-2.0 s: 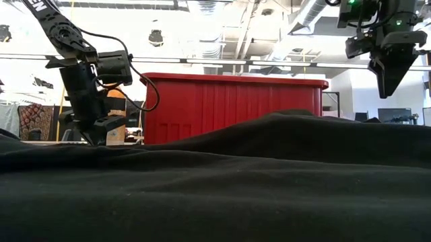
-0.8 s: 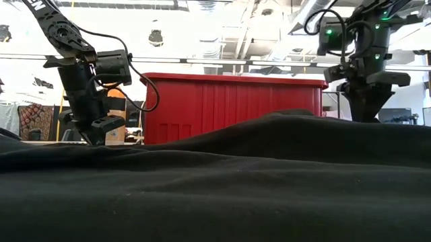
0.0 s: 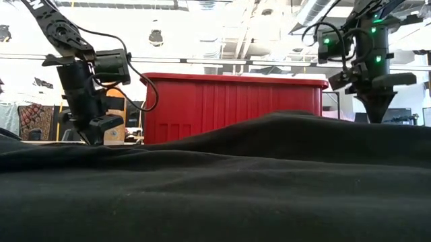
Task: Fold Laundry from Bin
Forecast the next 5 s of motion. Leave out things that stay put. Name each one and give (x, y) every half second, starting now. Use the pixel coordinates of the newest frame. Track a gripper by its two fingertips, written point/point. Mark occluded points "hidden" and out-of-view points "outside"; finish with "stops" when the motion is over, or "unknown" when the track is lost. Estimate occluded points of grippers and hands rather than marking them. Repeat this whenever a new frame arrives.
black garment: (224, 184) (224, 179) (220, 169) (214, 147) (220, 141) (221, 141) (222, 142) (221, 148) (219, 164) (217, 179) (217, 182)
left gripper: (96, 152)/(100, 151) (106, 113)/(110, 112) (100, 73)/(104, 71) (92, 30)/(95, 28) (40, 47)/(45, 44) (27, 64)/(32, 61) (13, 81)/(19, 78) (5, 91)/(11, 89) outside outside outside
right gripper: (374, 126)/(377, 126) (378, 96)/(382, 96) (393, 80)/(397, 80) (403, 57)/(407, 57) outside outside outside outside outside outside outside

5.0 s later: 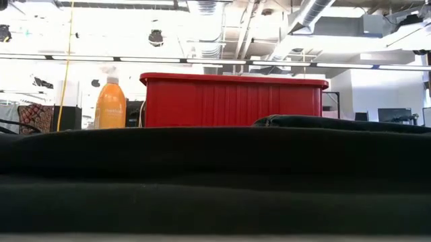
black garment: (217, 182) (217, 182) (218, 184) (220, 182) (225, 173) (225, 173) (225, 173) (226, 172) (223, 170) stops
left gripper: outside outside outside (61, 161)/(69, 158) (93, 156)/(98, 154) (93, 156)/(99, 154) (94, 156)/(99, 154) (95, 155)/(100, 153) (99, 154)/(105, 152) stops

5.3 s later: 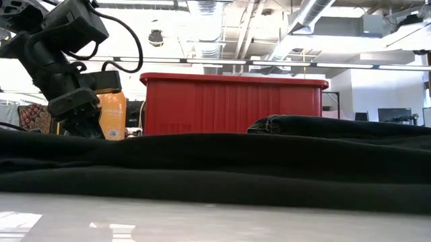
black garment: (222, 170) (222, 169) (222, 169) (230, 167) (238, 136) (242, 131) (257, 137) (250, 142) (211, 147) (202, 156) (213, 166)
left gripper: (103, 153)/(108, 151) (111, 138)/(114, 135) (149, 76)/(150, 64) (207, 107)/(212, 93) (244, 133)/(253, 125) (233, 100)/(240, 93) (194, 52)/(199, 47) (157, 25)/(162, 22) (125, 32)/(128, 28) (112, 39)/(115, 35) (112, 46)/(116, 42)
right gripper: outside outside outside outside outside outside outside outside (100, 32)/(108, 38) (130, 36)/(137, 48) (182, 42)/(185, 65)

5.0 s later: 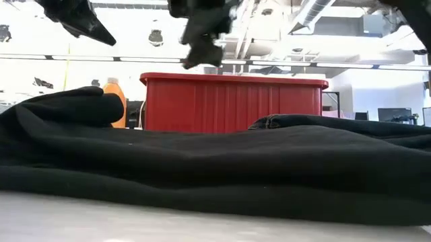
left gripper: (112, 46)/(116, 42) (144, 84)/(149, 81) (103, 118)/(110, 116) (62, 132)/(70, 131) (91, 120)/(97, 118) (111, 122)/(115, 119) (102, 150)/(108, 147) (108, 127)/(113, 124) (116, 117)/(119, 113) (106, 140)/(111, 137) (106, 113)/(112, 109)
right gripper: (182, 42)/(185, 65) (227, 107)/(235, 116) (247, 143)/(260, 148) (249, 147)/(264, 154) (248, 134)/(260, 139) (248, 109)/(257, 114) (249, 135)/(267, 138) (261, 104)/(278, 104) (278, 97)/(287, 99) (287, 145)/(296, 149) (278, 106)/(283, 119)

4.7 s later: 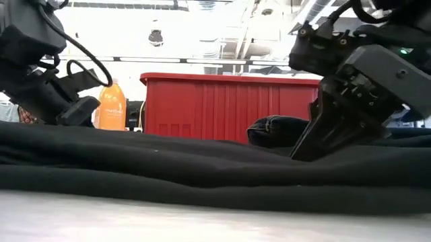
black garment: (211, 172) (213, 173) (217, 175) (217, 177) (217, 178) (215, 178) (224, 154) (200, 119) (242, 146) (239, 150) (219, 145)
left gripper: (98, 152)/(103, 149) (112, 87)/(117, 82) (13, 148)/(24, 144) outside outside outside (93, 93)/(99, 86) (146, 109)/(152, 100) (276, 142)/(284, 128) (212, 151)/(222, 140) (95, 153)/(105, 147)
right gripper: (289, 160)/(298, 163) (271, 71)/(272, 89) (267, 132)/(275, 139) (317, 69)/(326, 110) (336, 74)/(357, 122) (309, 141)/(339, 168) (303, 112)/(319, 126) (291, 30)/(301, 40) outside outside outside

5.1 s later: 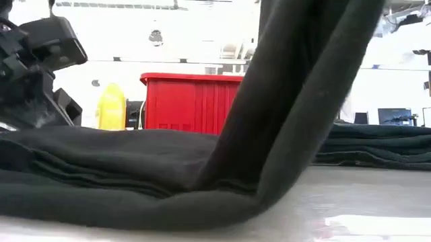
black garment: (215, 144) (238, 147) (253, 147) (223, 160) (202, 164) (194, 164) (194, 164) (185, 173) (187, 172) (172, 149) (174, 154)
left gripper: (71, 153)/(82, 148) (110, 155)/(121, 149) (128, 155)/(138, 149) (122, 155)/(132, 149) (120, 155)/(130, 149) (88, 122)/(97, 118) (104, 89)/(116, 72) (73, 149)/(92, 141) (148, 44)/(155, 38) (162, 131)/(168, 127) (156, 67)/(162, 60)
right gripper: outside outside outside (201, 10)/(209, 20) outside (203, 34)/(205, 40) (222, 79)/(234, 91) (251, 117)/(260, 126) (234, 44)/(242, 58) (259, 128)/(268, 145) (245, 46)/(252, 65)

